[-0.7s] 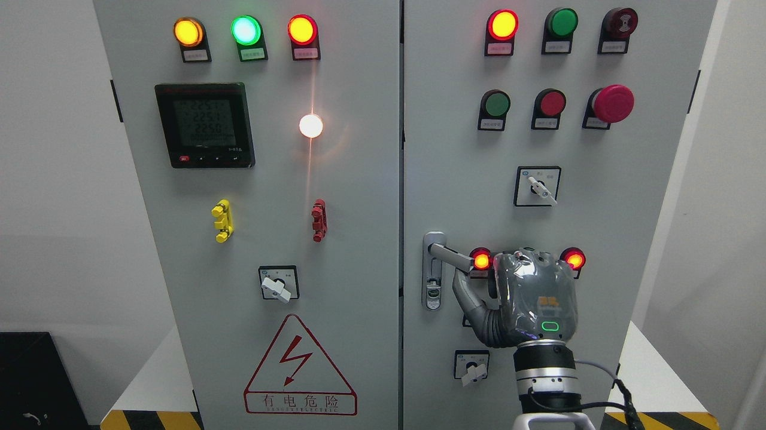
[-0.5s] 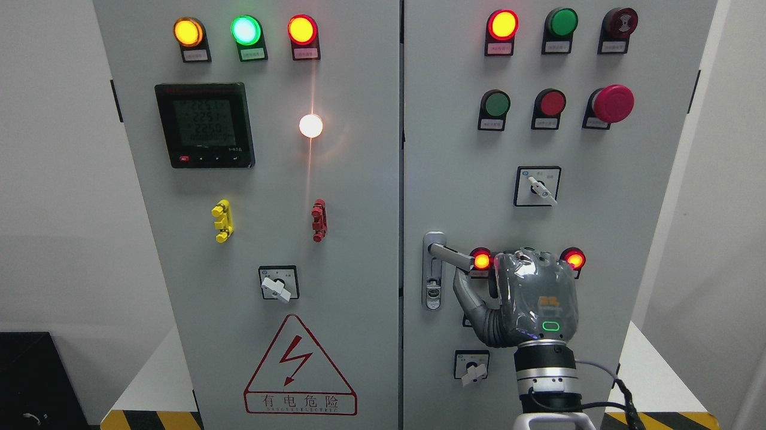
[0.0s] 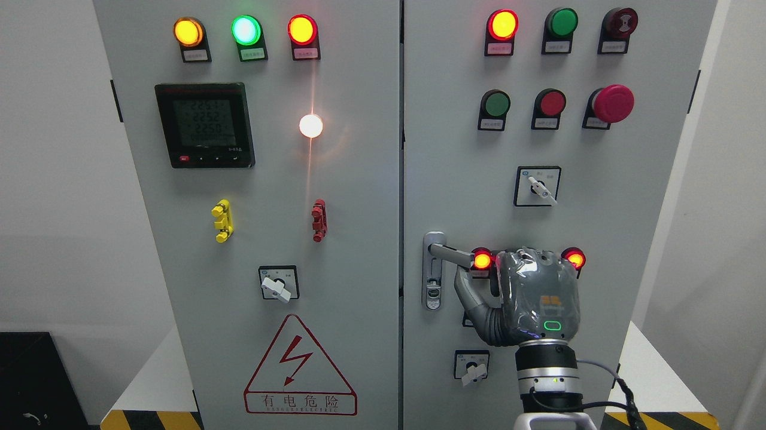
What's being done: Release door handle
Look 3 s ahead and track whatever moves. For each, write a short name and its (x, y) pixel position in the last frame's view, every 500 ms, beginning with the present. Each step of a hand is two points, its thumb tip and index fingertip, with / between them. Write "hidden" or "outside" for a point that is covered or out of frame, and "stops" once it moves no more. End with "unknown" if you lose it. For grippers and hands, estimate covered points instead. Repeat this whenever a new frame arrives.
grey robot hand: (461, 269)/(493, 263) (461, 269)/(494, 264) (461, 285)/(492, 283) (461, 301)/(490, 302) (465, 328)/(489, 294) (481, 340)/(507, 274) (500, 346)/(529, 269)

